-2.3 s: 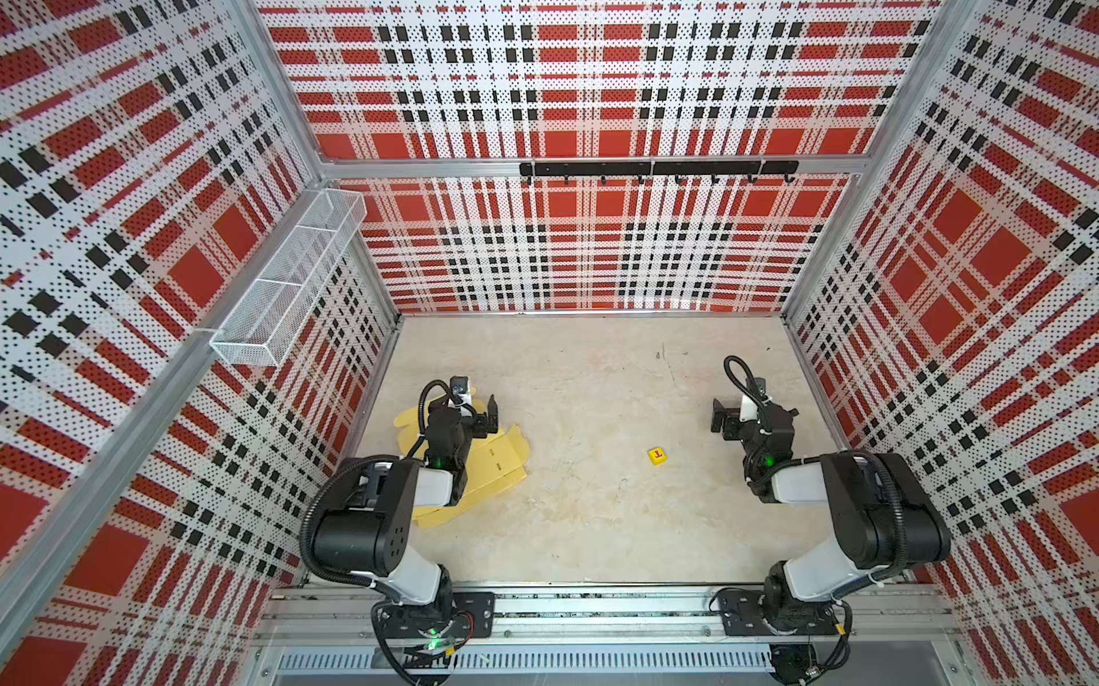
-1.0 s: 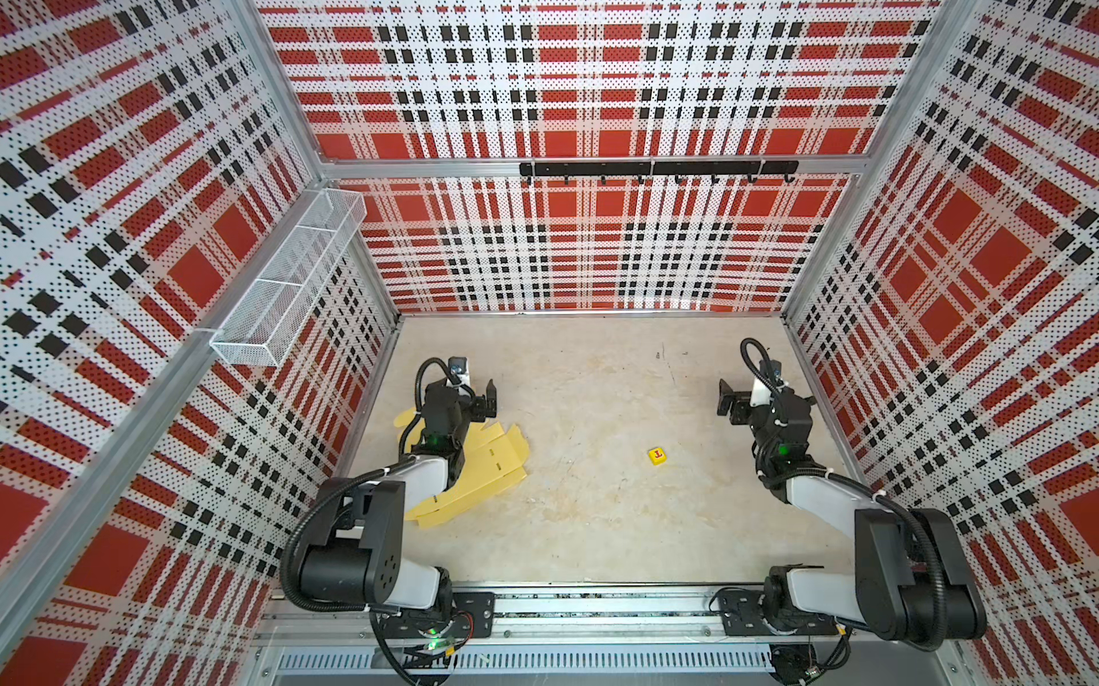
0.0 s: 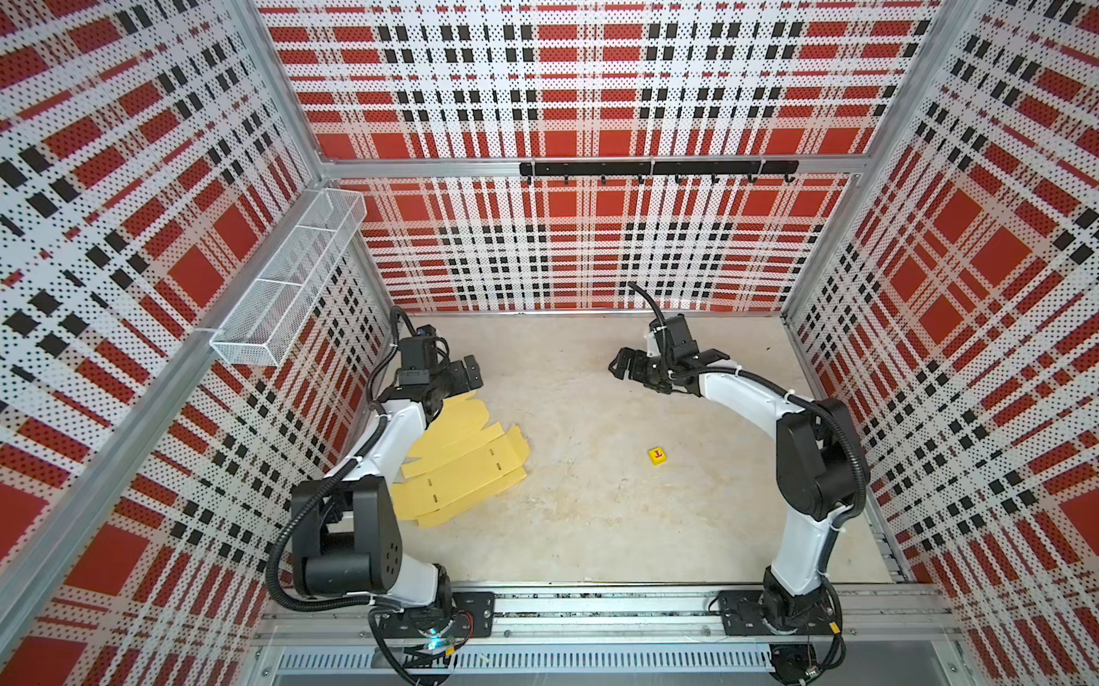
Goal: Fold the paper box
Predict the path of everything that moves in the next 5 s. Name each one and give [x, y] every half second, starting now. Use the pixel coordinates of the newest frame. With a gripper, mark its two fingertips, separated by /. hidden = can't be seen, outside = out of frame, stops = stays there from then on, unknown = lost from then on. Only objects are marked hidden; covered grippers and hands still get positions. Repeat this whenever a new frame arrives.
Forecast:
yellow paper box blank: [455, 460] [455, 460] [455, 460] [455, 460] [455, 460] [455, 458] [462, 445] [506, 411] [554, 384] [565, 381] [576, 378]
robot's left gripper: [439, 380]/[477, 368] [440, 380]/[477, 369] [438, 380]/[476, 368] [434, 378]/[472, 366] [434, 378]/[472, 366] [434, 377]/[472, 365] [434, 377]/[472, 364] [440, 375]/[476, 361] [457, 389]/[489, 371] [488, 408]/[515, 386] [514, 421]/[535, 394]
robot's right gripper: [610, 368]/[641, 379] [571, 380]/[601, 389] [546, 408]/[572, 414] [521, 413]/[541, 418] [515, 434]/[530, 437] [516, 437]/[524, 439] [524, 436]/[524, 436] [565, 413]/[565, 413] [601, 415]/[601, 415] [609, 419]/[611, 426] [636, 397]/[641, 419]

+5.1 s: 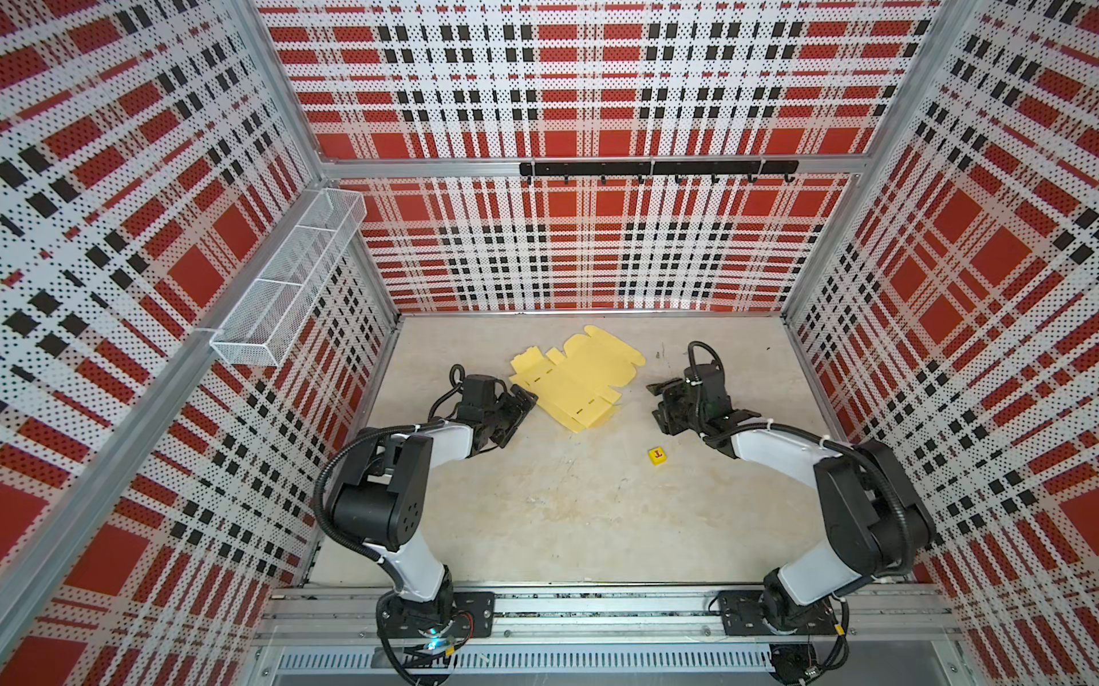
yellow paper box blank: [579, 377] [579, 377] [579, 377] [579, 372] [580, 356] [572, 342] [566, 355] [563, 381] [563, 383] [560, 381] [573, 362]
robot's left gripper: [517, 425]/[537, 397] [536, 416]/[549, 395] [545, 411]/[550, 402] [547, 400]/[548, 399] [544, 363]/[544, 362] [531, 339]/[531, 340] [525, 325]/[526, 326] [525, 361]/[525, 361] [527, 364]/[528, 364] [529, 360]/[529, 361] [533, 351]/[534, 351]
robot's right gripper: [648, 388]/[652, 412] [714, 359]/[718, 389] [753, 338]/[754, 370] [749, 325]/[751, 359] [731, 299]/[740, 333] [681, 280]/[695, 303] [669, 307]/[684, 324] [653, 337]/[675, 336] [623, 370]/[644, 359] [590, 380]/[610, 369] [553, 405]/[578, 384]

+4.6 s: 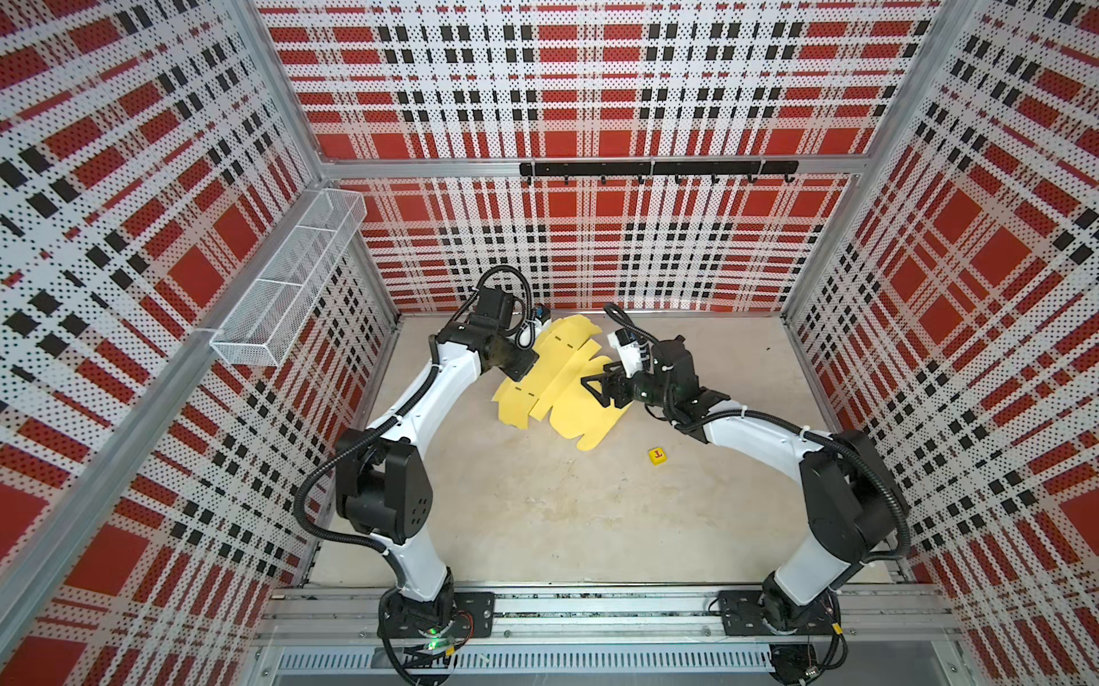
yellow paper box blank: [560, 381] [575, 361] [587, 354] [597, 350] [605, 349] [608, 353] [610, 353] [610, 353] [610, 353] [607, 353] [576, 354]
robot's left gripper: [529, 360]/[529, 360] [534, 351]/[535, 351] [549, 350]/[549, 351] [555, 349]/[555, 349] [561, 349]/[562, 349] [565, 352]/[565, 353] [566, 352]/[566, 352] [567, 352]/[568, 352] [567, 352]/[568, 352] [566, 352]/[566, 352] [530, 348]/[531, 348]
robot's right gripper: [583, 381]/[603, 370] [553, 402]/[580, 380] [536, 409]/[565, 382] [533, 402]/[564, 375] [544, 400]/[576, 374] [557, 390]/[591, 367] [567, 385]/[602, 364] [569, 378]/[606, 359] [565, 371]/[603, 354] [576, 383]/[613, 365] [612, 398]/[648, 376]

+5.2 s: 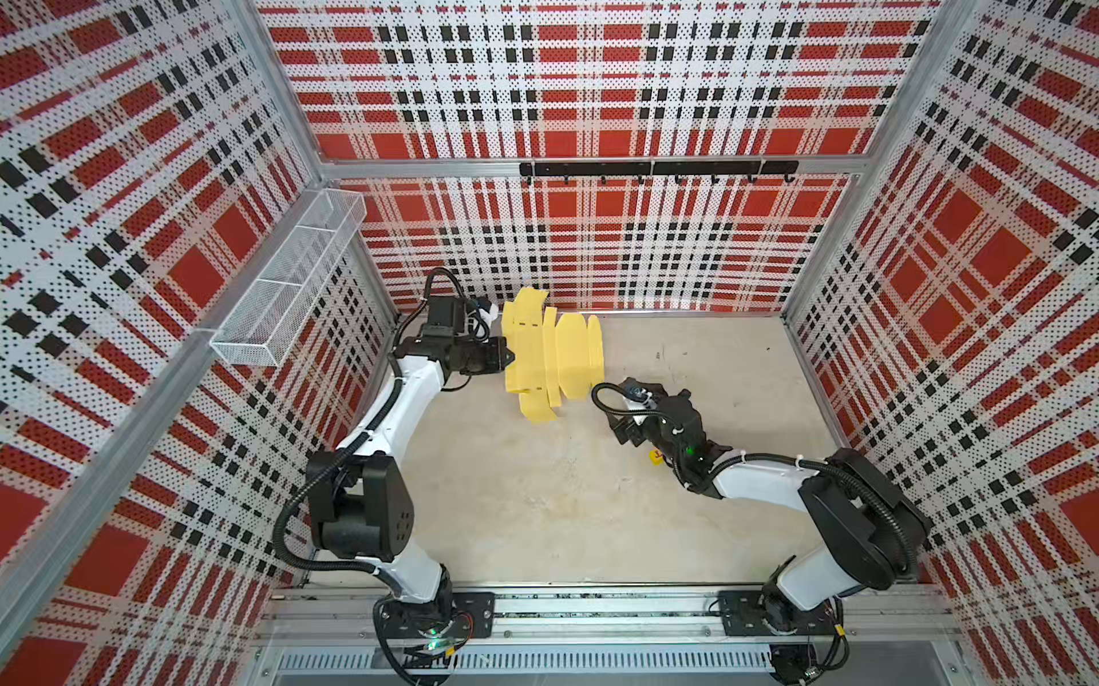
yellow paper box blank: [551, 355] [561, 385] [566, 390] [569, 391] [570, 390] [574, 392] [577, 395] [577, 396] [580, 395] [583, 400] [584, 404]
robot's left gripper: [514, 356]/[514, 356] [513, 386]/[514, 386] [518, 387]/[518, 387] [520, 386]/[520, 386] [522, 385]/[522, 385] [527, 389]/[528, 389] [530, 391]/[530, 391] [532, 392]/[533, 392] [534, 393]/[535, 393] [538, 370]/[539, 370] [562, 365]/[562, 365]
robot's right gripper: [606, 411]/[636, 386] [579, 420]/[599, 391] [569, 448]/[583, 415] [570, 453]/[582, 418] [574, 442]/[587, 409] [575, 436]/[589, 403] [581, 427]/[595, 395] [583, 419]/[598, 387] [578, 417]/[595, 385] [599, 390]/[627, 364] [638, 344]/[657, 351]

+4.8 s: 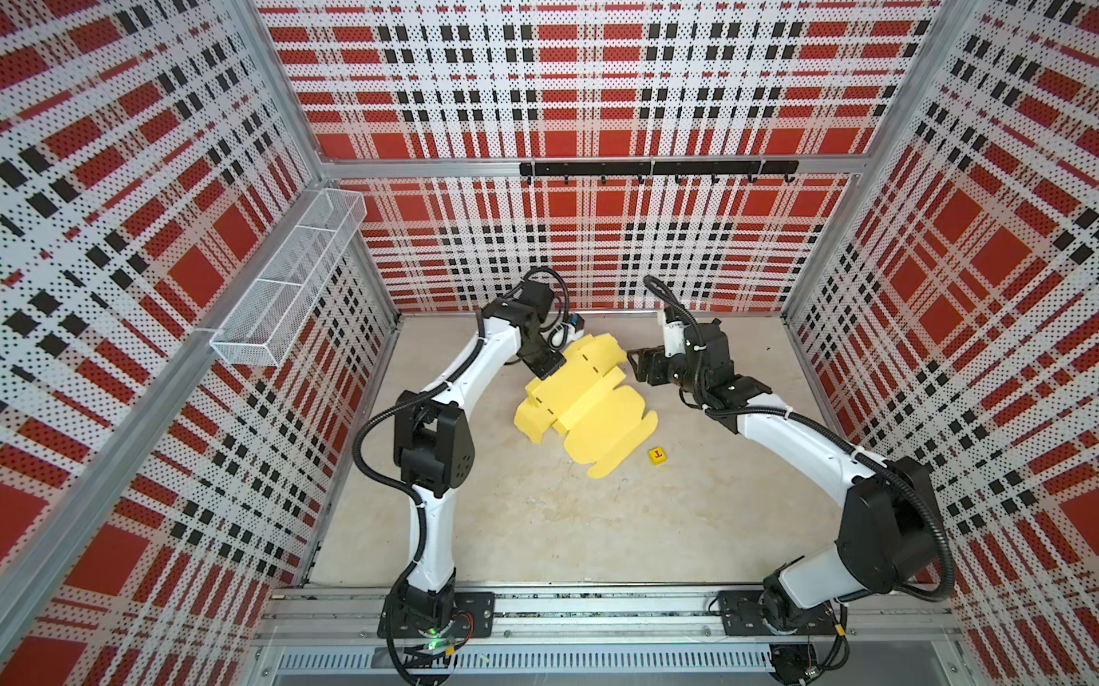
robot's left gripper: [553, 369]/[553, 369] [562, 354]/[563, 355] [572, 354]/[572, 354] [574, 364]/[574, 365] [575, 366]/[575, 366] [575, 369]/[576, 371] [565, 355]/[570, 373] [552, 363]/[557, 382] [559, 359]/[563, 373] [564, 359]/[566, 366] [568, 360]/[568, 360]
robot's right gripper: [626, 357]/[654, 352] [641, 350]/[651, 371] [632, 340]/[633, 364] [625, 343]/[624, 365] [620, 350]/[620, 365] [615, 357]/[615, 358] [616, 354]/[616, 355] stops

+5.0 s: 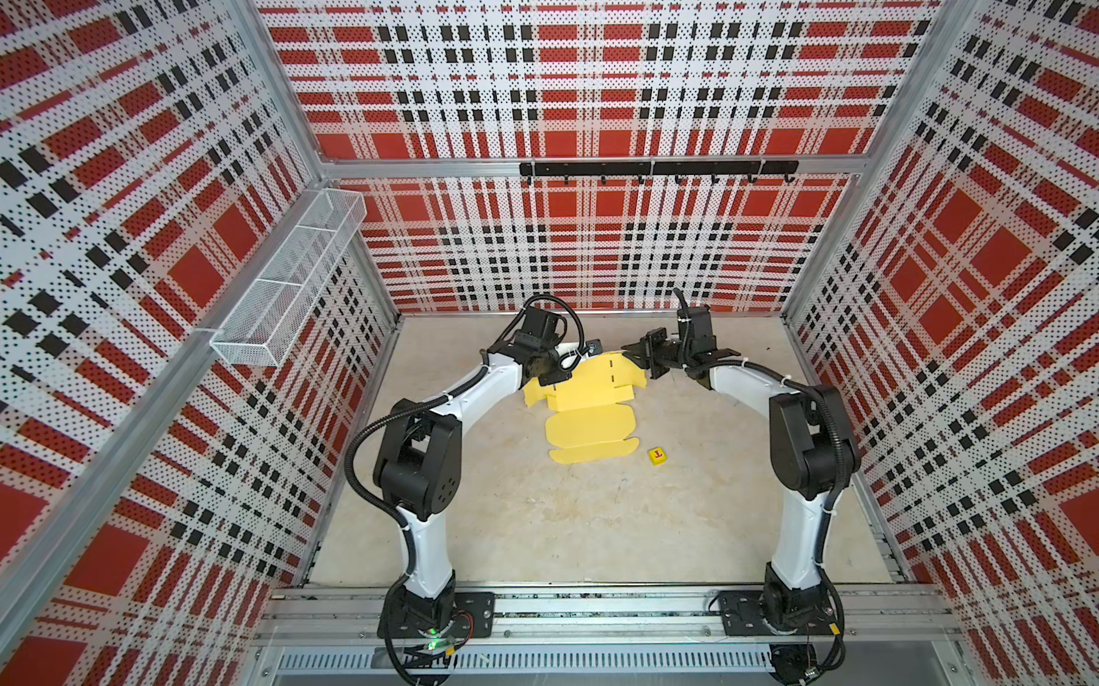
robot's left gripper: [568, 360]/[568, 360] [570, 360]/[570, 360] [573, 357]/[573, 357] [573, 362]/[573, 362] [574, 362]/[574, 362] [575, 362]/[575, 362] [576, 354]/[580, 372] [514, 353]/[530, 372] [506, 382]/[520, 399] [522, 382]/[530, 402] [546, 386]/[550, 403]
robot's right gripper: [622, 348]/[623, 353] [613, 343]/[616, 357] [608, 348]/[613, 365] [605, 339]/[611, 357] [603, 346]/[608, 362] [602, 353]/[604, 358] [604, 354]/[604, 356] [606, 359]/[606, 360] [601, 348]/[601, 348] [597, 339]/[597, 340] [595, 350]/[595, 350]

